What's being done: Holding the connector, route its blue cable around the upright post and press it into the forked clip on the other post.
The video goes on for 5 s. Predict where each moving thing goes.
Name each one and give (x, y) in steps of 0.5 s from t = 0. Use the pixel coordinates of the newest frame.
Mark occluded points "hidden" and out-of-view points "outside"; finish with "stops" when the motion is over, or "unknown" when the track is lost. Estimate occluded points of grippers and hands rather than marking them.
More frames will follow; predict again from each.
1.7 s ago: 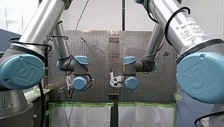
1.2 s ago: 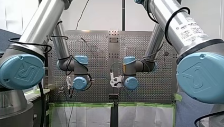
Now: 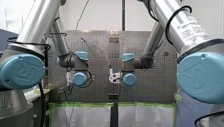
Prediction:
thin blue cable with connector: (87, 75) (85, 69) (81, 62) (78, 56) (75, 52) (73, 51) (71, 52) (68, 54) (68, 56) (69, 58) (70, 59)
robot's left gripper: (88, 75) (86, 66) (85, 52) (81, 38) (78, 26) (77, 28) (74, 34) (69, 35) (71, 39) (74, 43) (75, 46)
robot's right gripper: (121, 75) (119, 64) (117, 50) (116, 45) (113, 41) (112, 32) (111, 34) (111, 36) (112, 39) (113, 43) (114, 51)

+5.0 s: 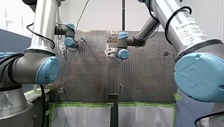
thin blue cable with connector: (70, 59) (71, 61) (73, 63) (75, 65) (77, 67) (81, 68) (83, 69) (84, 69) (84, 68) stops
robot's left gripper: (75, 46) (77, 49) stops
robot's right gripper: (114, 51) (115, 60) (113, 72) (115, 86) (119, 96) (128, 106) (134, 117) (133, 109) (133, 102) (133, 92) (132, 89)

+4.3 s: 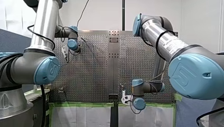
robot's left gripper: (77, 50) (78, 50) (78, 50) (78, 51) (77, 53) (76, 54) (73, 55) (71, 56) (68, 57) (70, 55) (70, 54)
robot's right gripper: (134, 97) (132, 88) (134, 89) stops

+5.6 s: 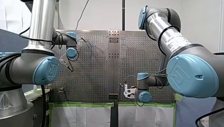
robot's left gripper: (73, 54) (71, 49) (71, 41) (74, 28) (78, 27) (78, 24) (79, 30) (79, 35) (79, 36) (78, 36) (82, 34)

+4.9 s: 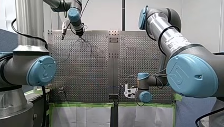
robot's left gripper: (81, 35) (88, 36) (96, 39) (94, 45) (92, 43) (92, 47) (91, 48) (91, 52) (92, 59) (91, 64) (91, 72)

